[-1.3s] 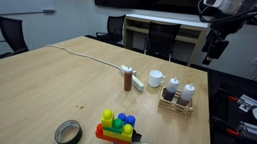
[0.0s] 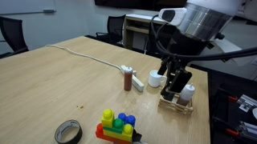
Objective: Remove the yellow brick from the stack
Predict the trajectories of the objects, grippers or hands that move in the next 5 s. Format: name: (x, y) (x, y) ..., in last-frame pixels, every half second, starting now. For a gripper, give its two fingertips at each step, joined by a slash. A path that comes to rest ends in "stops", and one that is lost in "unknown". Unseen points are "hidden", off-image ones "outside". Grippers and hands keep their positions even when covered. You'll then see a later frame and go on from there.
small yellow brick: (108, 118) (108, 118) (108, 118) (108, 118) (108, 118) (108, 118) (108, 118) (107, 115) (105, 105) (104, 94) (120, 90)
black two-finger gripper: (163, 94)/(160, 74) (159, 96)/(156, 75) (141, 106)/(140, 82) (116, 120)/(118, 92) (111, 123)/(114, 96) (106, 126)/(109, 101) (104, 126)/(108, 106) (104, 122)/(108, 112) (103, 112)/(106, 104) (101, 101)/(105, 93) (118, 96)/(121, 88)

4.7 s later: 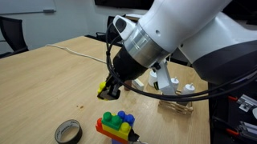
small yellow brick: (103, 91) (129, 90) (150, 97) (163, 105) (162, 108) (160, 118) (157, 127) stops
black two-finger gripper: (101, 97)/(104, 90) (127, 95)/(130, 88) (149, 102)/(151, 95) (161, 110)/(163, 102) (161, 112)/(162, 105) (159, 123)/(159, 116) (158, 132)/(157, 123) (158, 135)/(155, 118) (158, 136)/(154, 114) stops

